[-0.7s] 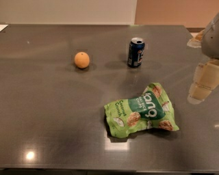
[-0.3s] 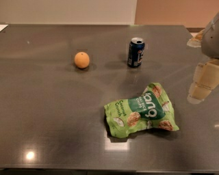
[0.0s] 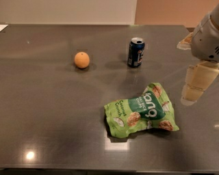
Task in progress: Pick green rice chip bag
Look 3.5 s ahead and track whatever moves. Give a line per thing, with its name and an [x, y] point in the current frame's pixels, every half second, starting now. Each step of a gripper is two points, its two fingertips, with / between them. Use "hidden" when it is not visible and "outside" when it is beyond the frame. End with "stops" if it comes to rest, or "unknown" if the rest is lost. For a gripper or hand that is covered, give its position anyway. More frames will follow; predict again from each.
green rice chip bag: [141, 111] [141, 111] [141, 111] [141, 111] [141, 111] [141, 111] [140, 110] [137, 104]
robot gripper: [186, 103]/[178, 47] [173, 111]/[159, 58] [163, 123]/[143, 70] [155, 131]/[133, 79] [149, 131]/[129, 87] [143, 127]/[129, 93] [138, 122]/[128, 99] [136, 115]/[126, 94]

